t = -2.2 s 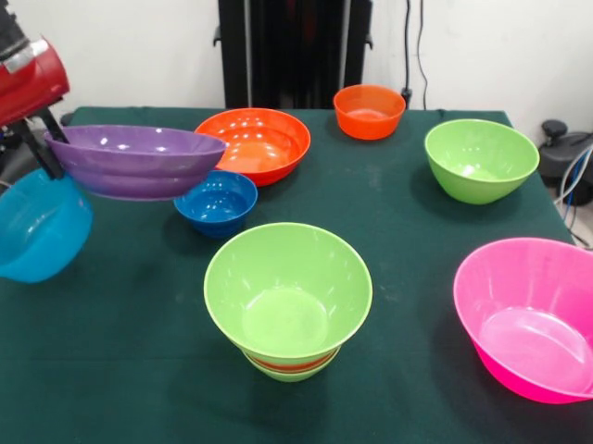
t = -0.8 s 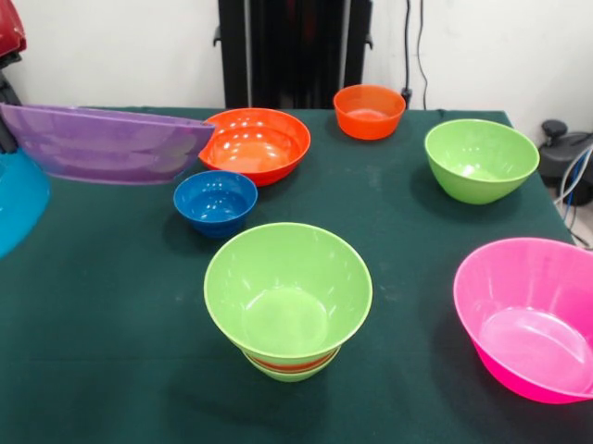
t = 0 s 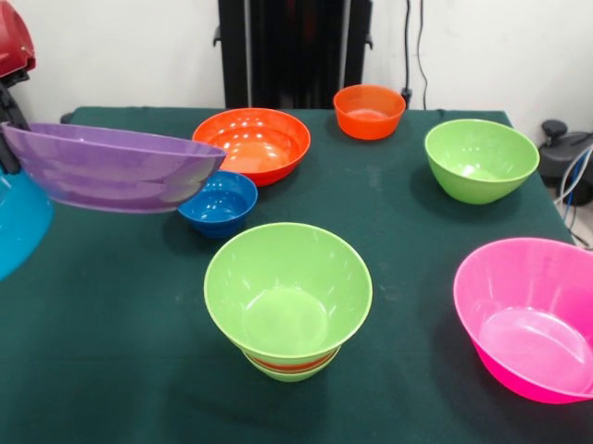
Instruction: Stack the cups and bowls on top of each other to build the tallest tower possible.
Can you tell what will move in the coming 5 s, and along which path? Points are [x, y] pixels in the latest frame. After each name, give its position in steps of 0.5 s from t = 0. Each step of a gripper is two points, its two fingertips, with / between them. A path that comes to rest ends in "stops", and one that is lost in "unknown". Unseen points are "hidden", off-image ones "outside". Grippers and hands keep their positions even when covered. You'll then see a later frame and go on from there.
purple bowl: [113, 166] [108, 185] [102, 209] [107, 218] [109, 221] [111, 215] [120, 173] [156, 161] [195, 164] [271, 179] [331, 165]
translucent cyan bowl: [0, 228] [0, 245] [0, 268] [0, 284] [0, 294] [0, 292] [13, 277] [57, 279] [99, 282] [181, 276] [208, 248]
robot gripper: [32, 142]/[14, 172] [27, 163]/[8, 191] [23, 190]/[2, 216] [25, 199]/[2, 229] [24, 203]/[0, 236] [22, 195]/[0, 228] [29, 171]/[7, 208] [70, 175]/[53, 208] [112, 183]/[99, 214] [196, 192]/[185, 220] [264, 184]/[255, 208]

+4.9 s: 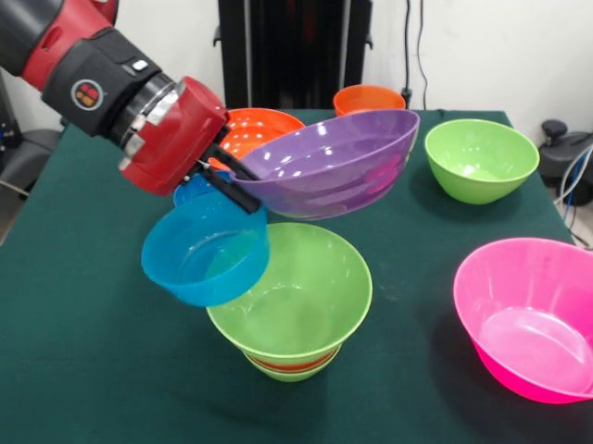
purple bowl: [330, 166] [337, 163] [335, 163] [323, 175] [324, 200] [332, 215] [334, 200] [311, 188] [271, 185] [251, 186] [246, 186]
translucent cyan bowl: [207, 249] [216, 242] [223, 241] [259, 284] [262, 289] stops
robot gripper: [263, 184]/[254, 208] [271, 179]/[264, 204] [271, 178]/[268, 203] [263, 191]/[258, 217] [261, 218]/[256, 247] [265, 235]/[262, 265] [267, 223]/[264, 253] [247, 212]/[243, 240] [219, 209]/[211, 233] [204, 209]/[195, 230] [201, 210]/[190, 229]

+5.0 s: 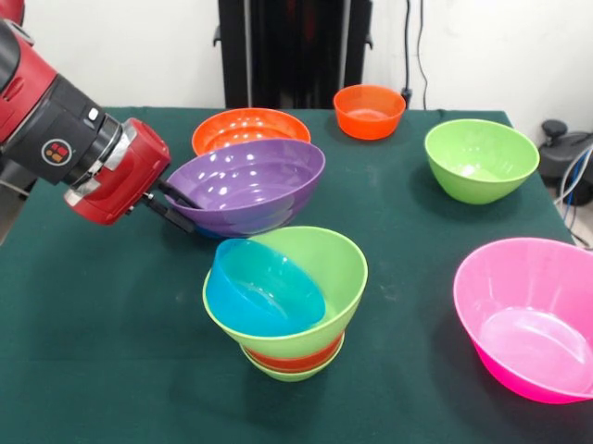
purple bowl: [246, 186] [239, 183] [231, 182] [210, 174] [191, 163] [177, 153] [162, 148] [138, 147] [122, 152] [118, 190] [143, 247]
translucent cyan bowl: [264, 290] [264, 290] [264, 290] [264, 290] [264, 290] [264, 290] [264, 290] [264, 290] [264, 290] [264, 290] [281, 293]
robot gripper: [202, 210]/[191, 229] [195, 207]/[182, 225] [186, 206]/[172, 223] [162, 192]/[148, 211] [138, 177]/[125, 199] [119, 164]/[107, 188] [98, 157]/[87, 184] [67, 153]/[56, 182] [45, 153]/[34, 185] [41, 189]/[26, 220] [72, 254]/[51, 277]

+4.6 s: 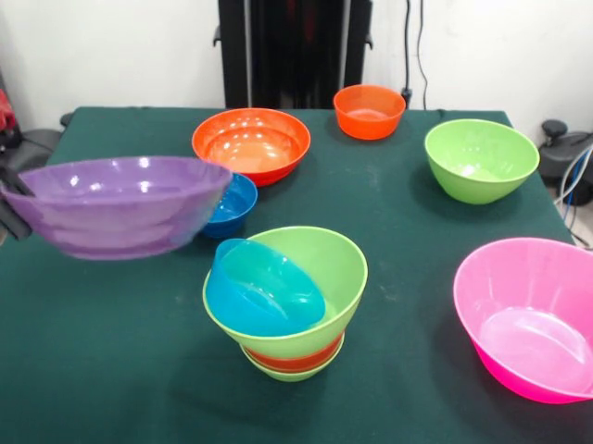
purple bowl: [118, 206] [153, 264] [154, 295] [147, 301] [149, 285] [152, 235] [147, 216] [150, 230] [168, 258] [195, 286] [196, 297]
translucent cyan bowl: [264, 290] [288, 294] stops
robot gripper: [41, 203]/[24, 234] [85, 276]/[62, 296] [83, 313]/[59, 329] [72, 321]/[47, 335] [73, 305]/[47, 320] [75, 252]/[51, 268] [69, 229]/[44, 248] [72, 243]/[45, 263] [90, 273]/[64, 294] [119, 304]/[93, 324] [119, 316]/[94, 336]

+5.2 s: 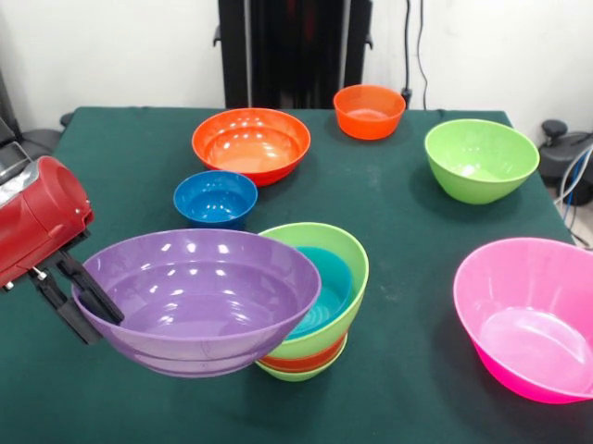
purple bowl: [196, 302] [193, 294] [254, 293] [317, 283] [356, 260] [428, 206] [477, 156] [442, 105] [381, 69] [345, 70] [331, 92]
robot gripper: [120, 321]/[95, 340] [113, 312]/[86, 331] [159, 305]/[129, 332] [208, 286]/[176, 324] [232, 257]/[204, 302] [307, 209]/[284, 254] [376, 170]/[354, 208] [358, 120]/[339, 153] [308, 80]/[296, 111] [278, 74]/[271, 106] [263, 91]/[253, 122]

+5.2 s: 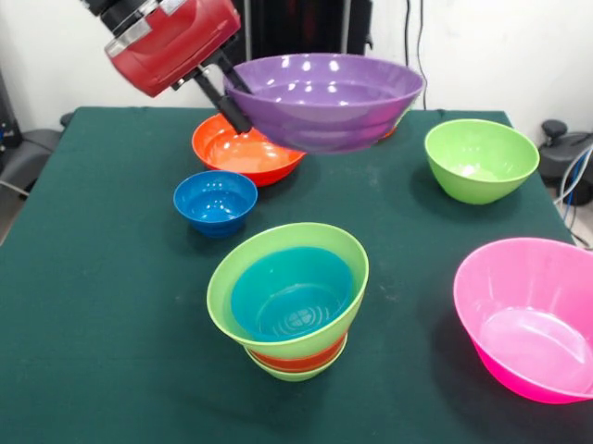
purple bowl: [324, 102] [294, 130] [282, 141] [267, 156] [258, 170] [240, 196] [234, 212] [219, 245] [211, 270] [214, 285] [223, 297]
robot gripper: [255, 98]/[245, 129] [230, 130]/[215, 154] [219, 147]/[204, 169] [204, 162]/[187, 183] [194, 175]/[175, 195] [179, 205]/[158, 220] [173, 222]/[151, 237] [154, 256]/[132, 269] [141, 282]/[119, 293] [144, 298]/[120, 310] [157, 309]/[131, 323]

